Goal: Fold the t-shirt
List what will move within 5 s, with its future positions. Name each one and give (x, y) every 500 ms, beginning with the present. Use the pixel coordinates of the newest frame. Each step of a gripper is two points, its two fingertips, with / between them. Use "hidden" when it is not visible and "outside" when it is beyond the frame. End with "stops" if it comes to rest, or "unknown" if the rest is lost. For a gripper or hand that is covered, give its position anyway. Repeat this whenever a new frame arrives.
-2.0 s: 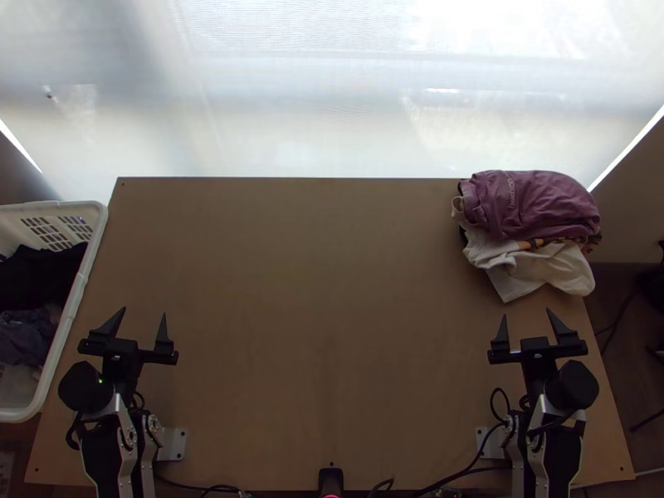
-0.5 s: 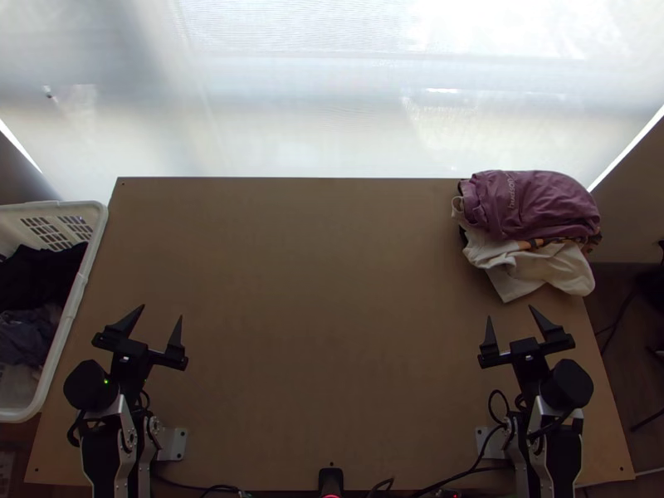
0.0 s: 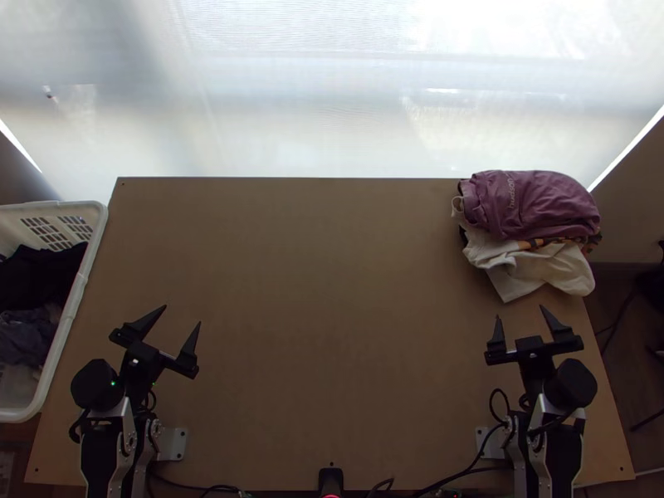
blue t-shirt: (21, 336) (21, 336) (21, 336) (21, 336) (21, 336) (21, 336) (21, 336) (21, 336) (24, 321) (91, 297) (234, 313)
robot's left gripper: (172, 309)/(206, 328) (78, 297)/(123, 293) outside/(14, 304) outside/(5, 303) outside/(22, 306) outside/(18, 321) outside/(14, 325) (14, 332)/(14, 332) (2, 303)/(2, 303) (107, 259)/(107, 259) (292, 282)/(292, 282)
robot's right gripper: (494, 315)/(538, 304) (526, 270)/(580, 262) (537, 234)/(597, 227) (546, 238)/(609, 232) (547, 245)/(608, 239) (541, 243)/(601, 236) (541, 242)/(599, 235) (539, 242)/(597, 234) (540, 242)/(598, 236) (537, 254)/(593, 249) (551, 291)/(608, 291)

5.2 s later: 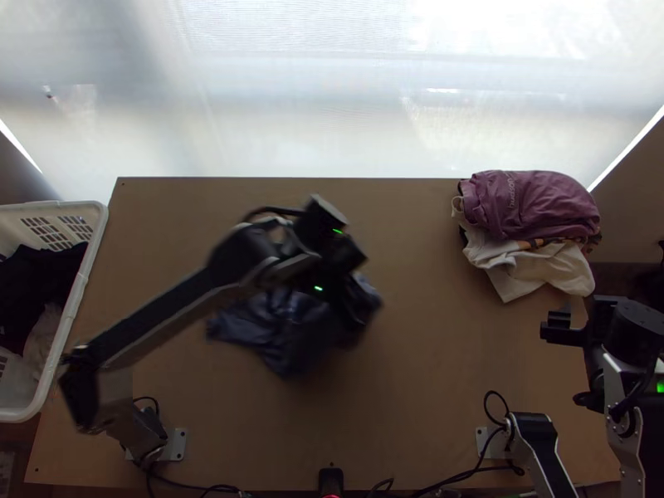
robot's left gripper: (361, 298)/(366, 308) (363, 278)/(381, 318) (224, 287)/(246, 315) (188, 318)/(213, 343) (184, 316)/(211, 342) (184, 307)/(212, 332) (181, 305)/(209, 329) (179, 307)/(207, 330) (181, 309)/(208, 332) (185, 313)/(212, 337) (189, 313)/(214, 338)
robot's right gripper: (562, 303)/(619, 306) (553, 312)/(607, 316) (448, 337)/(483, 316) (394, 399)/(407, 357) (376, 404)/(376, 360) (350, 394)/(343, 351) (330, 393)/(322, 356) (328, 393)/(319, 361) (331, 383)/(325, 364) (327, 371)/(326, 370) (313, 349)/(313, 349)

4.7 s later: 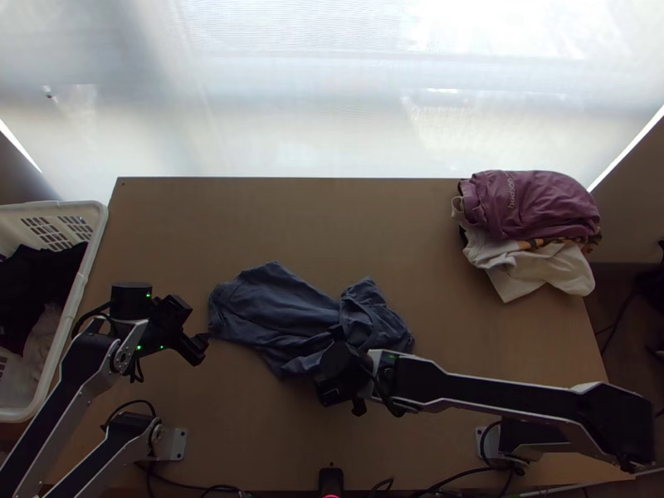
blue t-shirt: (307, 324) (305, 316) (306, 307) (330, 295) (342, 295) (342, 295) (342, 295) (348, 294) (356, 292) (365, 291) (368, 290)
robot's left gripper: (186, 314)/(212, 338) (190, 312)/(215, 338) (197, 312)/(220, 340) (219, 305)/(238, 335) (213, 292)/(232, 322) (222, 320)/(235, 353) (221, 317)/(232, 341) (216, 305)/(218, 309) (174, 267)/(190, 284) (220, 300)/(241, 331) (246, 300)/(267, 328)
robot's right gripper: (320, 364)/(320, 364) (312, 329)/(312, 329) (342, 256)/(342, 255) (420, 232)/(420, 231) (460, 239)/(461, 239) (462, 241)/(462, 240) (464, 241)/(464, 240) (466, 240)/(466, 240) (490, 230)/(490, 230) (490, 233)/(490, 233) (487, 235)/(487, 235)

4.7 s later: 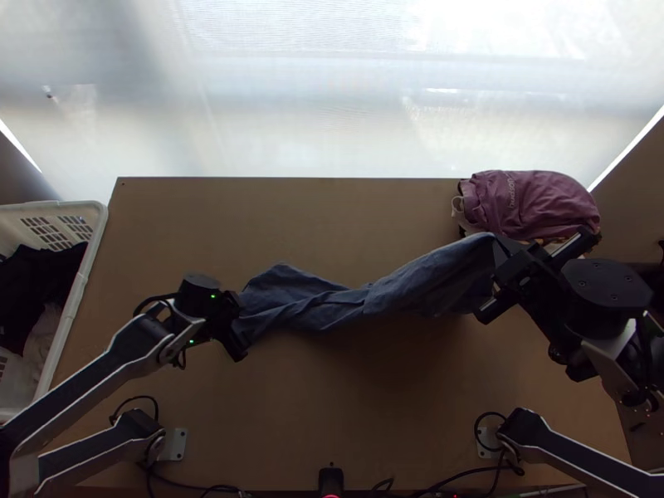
blue t-shirt: (368, 290) (368, 290) (368, 290) (367, 290) (359, 286) (353, 288) (354, 307) (350, 325) (347, 343) (345, 350) (345, 350)
robot's left gripper: (232, 303)/(253, 333) (255, 306)/(275, 335) (262, 318)/(273, 336) (258, 314)/(258, 315) (211, 280)/(211, 280) (169, 260)/(169, 260) (212, 323)/(212, 323) (227, 347)/(227, 347) (228, 352)/(228, 352) (224, 351)/(224, 351) (220, 351)/(220, 351)
robot's right gripper: (489, 234)/(489, 234) (487, 235)/(487, 235) (488, 235)/(489, 235) (490, 235)/(490, 235) (495, 232)/(495, 232) (529, 230)/(529, 230) (493, 305)/(493, 305) (470, 379)/(475, 368) (465, 392)/(485, 362) (429, 385)/(446, 359) (413, 385)/(427, 362)

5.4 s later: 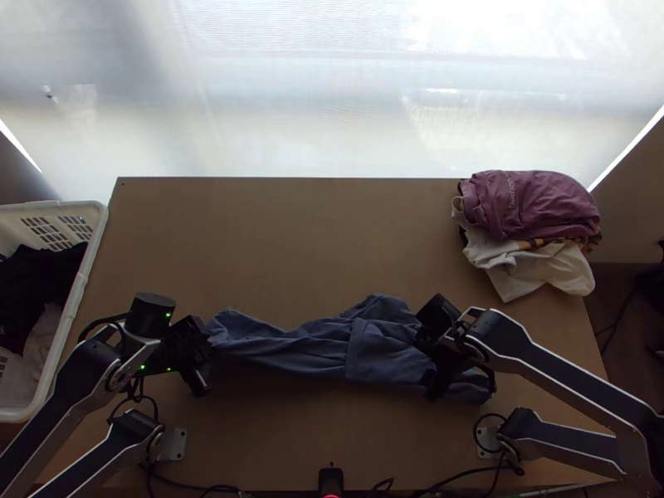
robot's left gripper: (216, 352)/(216, 352) (209, 345)/(222, 365) (212, 348)/(229, 382) (211, 347)/(226, 383) (211, 335)/(227, 371) (232, 348)/(244, 387) (229, 367)/(237, 407) (229, 367)/(239, 405) (237, 381)/(244, 406) (238, 392)/(239, 396) (210, 389)/(210, 390)
robot's right gripper: (425, 384)/(438, 361) (430, 386)/(438, 370) (424, 383)/(426, 378) (428, 372)/(428, 372) (464, 362)/(464, 362) (493, 370)/(493, 370) (491, 370)/(491, 369) (489, 365)/(489, 364) (488, 362)/(488, 362) stops

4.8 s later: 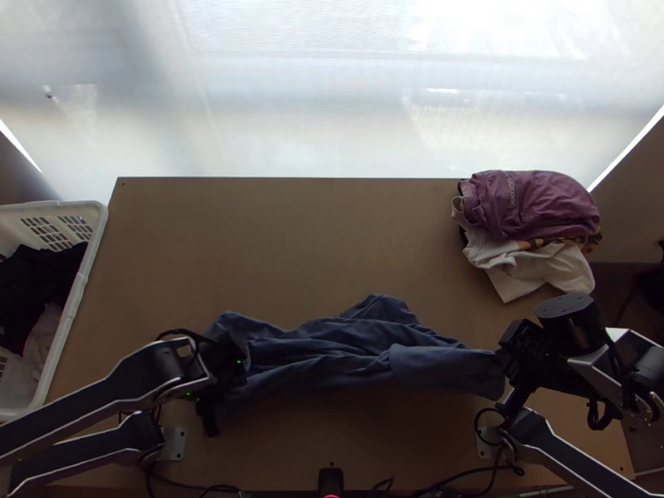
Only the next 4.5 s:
blue t-shirt: (349, 354) (345, 341) (340, 328) (323, 323) (323, 373) (318, 354) (308, 295) (307, 273) (305, 286) (305, 290)
robot's left gripper: (220, 392)/(220, 393) (190, 367)/(190, 369) (145, 290)/(146, 291) (59, 276)/(62, 278) outside/(0, 308) (123, 260)/(125, 261) (175, 190)/(176, 191) (204, 187)/(206, 188) (203, 235)/(204, 237) (201, 260)/(202, 261)
robot's right gripper: (490, 358)/(490, 358) (493, 354)/(493, 354) (522, 322)/(522, 322) (559, 315)/(559, 315) (624, 333)/(624, 332) (501, 256)/(501, 256) (428, 177)/(428, 177) (417, 177)/(417, 176) (424, 219)/(425, 219) (430, 251)/(430, 251)

